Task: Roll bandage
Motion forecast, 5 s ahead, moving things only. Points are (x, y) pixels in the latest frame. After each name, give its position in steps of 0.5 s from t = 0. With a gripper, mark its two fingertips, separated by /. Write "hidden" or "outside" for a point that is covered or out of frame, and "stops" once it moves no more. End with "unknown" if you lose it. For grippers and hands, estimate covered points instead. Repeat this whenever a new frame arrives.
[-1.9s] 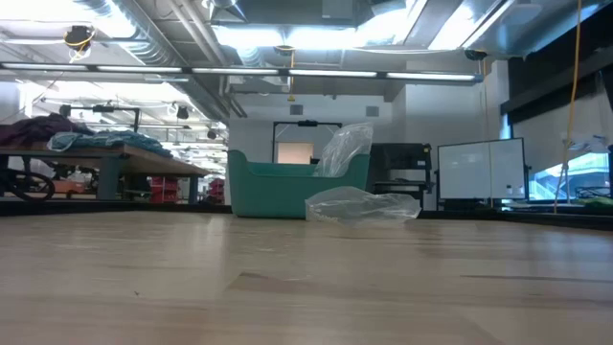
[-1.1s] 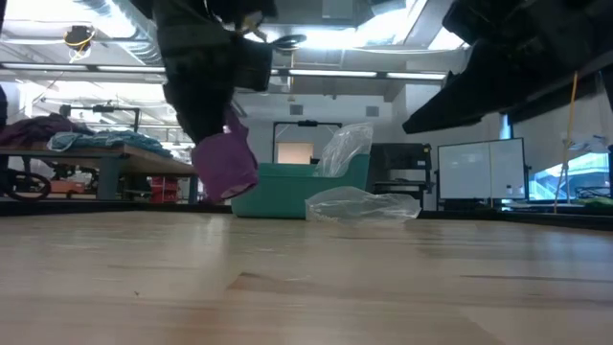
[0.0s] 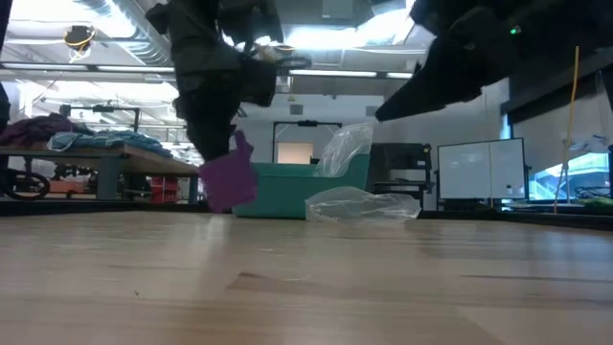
purple bandage roll: (228, 179) (228, 199) (211, 198) (213, 203) (211, 206) (203, 206) (208, 206) (200, 206) stops
clear plastic zip bag: (362, 205) (362, 205) (362, 205) (392, 216) (416, 223) (424, 219) (420, 220) (414, 217) (417, 216) (423, 200) (429, 170)
robot's left gripper: (222, 181)/(222, 176) (223, 187)/(223, 184) (223, 164)/(222, 160) (254, 164)/(254, 162) (301, 191)/(307, 186) (290, 202)/(297, 198) (285, 216)/(292, 210) (305, 237)/(313, 226) (317, 226)/(320, 221) (336, 160)/(335, 160) (354, 111)/(354, 112)
robot's right gripper: (375, 116)/(373, 120) (369, 125)/(369, 129) (371, 157)/(372, 156) (385, 228)/(381, 227) (469, 203)/(439, 213) (389, 210)/(382, 206) (383, 253)/(378, 247) (382, 253)/(377, 246) (384, 246)/(378, 240) (379, 100)/(377, 108) (367, 105)/(367, 114)

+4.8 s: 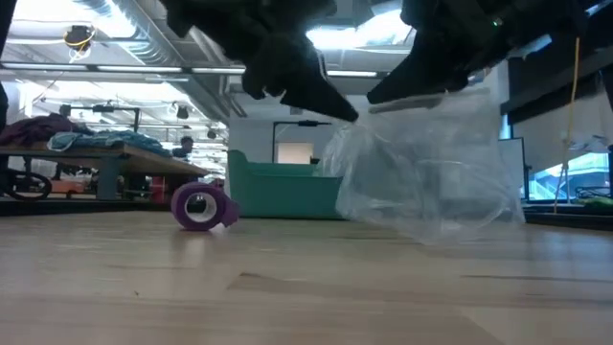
clear plastic zip bag: (429, 170) (428, 170) (412, 147) (393, 117) (382, 97) (382, 93) (383, 90) (383, 91) (382, 91) (370, 102) (362, 133)
robot's left gripper: (354, 117)/(354, 119) (357, 106)/(357, 109) (350, 98)/(352, 98) (331, 37)/(334, 24) (339, 24)/(340, 6) (340, 15)/(340, 14) stops
robot's right gripper: (366, 102)/(366, 111) (372, 110)/(370, 115) (375, 112)/(375, 113) (375, 51)/(375, 52) (352, 40)/(352, 40) (351, 37)/(351, 37) outside outside/(321, 3) outside/(322, 2) (329, 18)/(329, 20) (345, 49)/(345, 51)

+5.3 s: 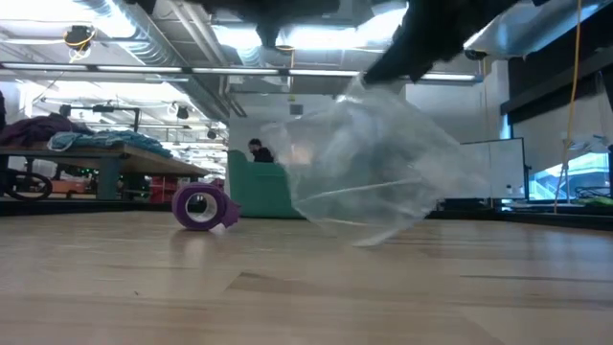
clear plastic zip bag: (371, 165) (369, 162) (368, 160) (392, 167) (421, 179) (412, 183) (416, 194) (411, 194) (407, 190) (389, 174) (357, 159)
robot's left gripper: (338, 3)/(338, 3) (332, 69)/(334, 56) (356, 83)/(358, 74) (357, 77)/(357, 76) (350, 59)/(350, 59) (365, 91)/(366, 90) (359, 110)/(361, 99) (360, 135)/(362, 131) (362, 120)/(363, 116) (363, 119)/(367, 102) (370, 107)/(374, 93)
robot's right gripper: (362, 81)/(362, 82) (353, 66)/(353, 68) (354, 66)/(353, 68) (357, 71)/(357, 73) (387, 122)/(386, 123) (370, 112)/(369, 114) (367, 130)/(366, 132) (366, 130)/(365, 131) (366, 131)/(366, 132) (364, 100)/(363, 101) (350, 63)/(349, 66)

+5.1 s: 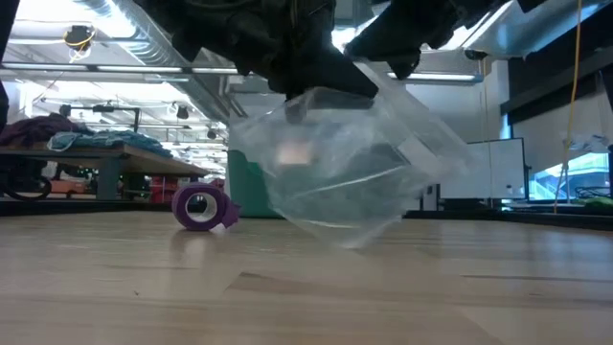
clear plastic zip bag: (351, 156) (356, 153) (333, 145) (314, 132) (329, 128) (336, 127) (336, 127) (337, 129) (336, 128) (324, 125) (314, 117)
robot's left gripper: (371, 104)/(374, 96) (376, 91)/(376, 91) (373, 84)/(373, 83) (370, 61)/(370, 61) stops
robot's right gripper: (346, 55)/(345, 58) (346, 59)/(345, 65) (362, 85)/(362, 86) (381, 118)/(380, 119) (406, 135)/(403, 139) (391, 51)/(384, 63) outside/(374, 11) (371, 24)/(362, 43) (368, 46)/(367, 48) (372, 65)/(371, 66) (373, 71)/(373, 71)

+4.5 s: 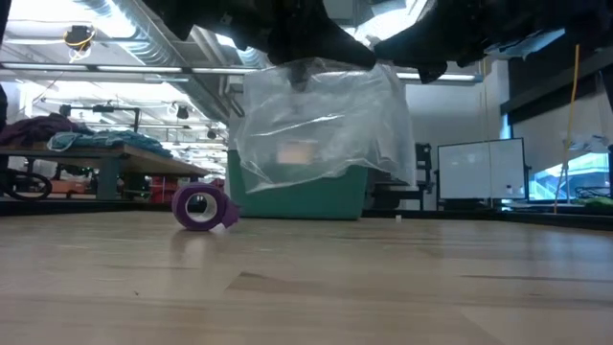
clear plastic zip bag: (324, 125) (314, 117) (314, 115) (327, 121) (319, 125) (309, 133) (302, 129) (306, 145) (306, 159) (306, 163) (306, 170)
robot's left gripper: (373, 54)/(373, 54) (371, 57)/(371, 57) (369, 59)/(369, 59) (369, 60)/(369, 60) (370, 59)/(370, 59) (371, 57)/(371, 57) (368, 49)/(368, 49) (371, 25)/(371, 25) (358, 50)/(358, 50) (380, 57)/(386, 38) (372, 99)/(376, 90)
robot's right gripper: (372, 65)/(371, 66) (373, 71)/(373, 71) (387, 45)/(381, 56) (377, 31)/(372, 46) (366, 35)/(363, 42) (367, 64)/(366, 66) (368, 85)/(367, 86) (372, 95)/(371, 96) (375, 104)/(374, 105) stops

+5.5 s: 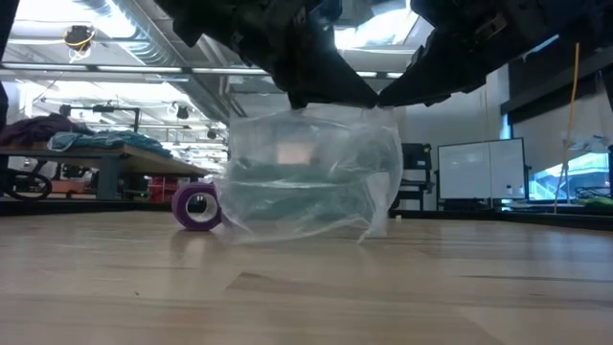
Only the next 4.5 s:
clear plastic zip bag: (310, 172) (333, 181) (367, 183) (364, 158) (355, 180) (321, 171) (306, 174) (306, 172) (308, 171) (314, 167)
robot's left gripper: (373, 106)/(373, 105) (382, 83)/(382, 83) (364, 90)/(365, 90) (365, 133)/(372, 118) (360, 106)/(366, 87) (366, 132)/(371, 120) (364, 129)/(364, 129) (364, 127)/(364, 127) (371, 116)/(371, 116) (372, 115)/(372, 115)
robot's right gripper: (376, 101)/(375, 102) (378, 123)/(377, 124) (383, 136)/(382, 137) (370, 110)/(369, 112) (372, 118)/(371, 119) (366, 109)/(365, 110) (355, 82)/(353, 87) (397, 61)/(394, 67) (376, 68)/(374, 76) (373, 52)/(371, 61)

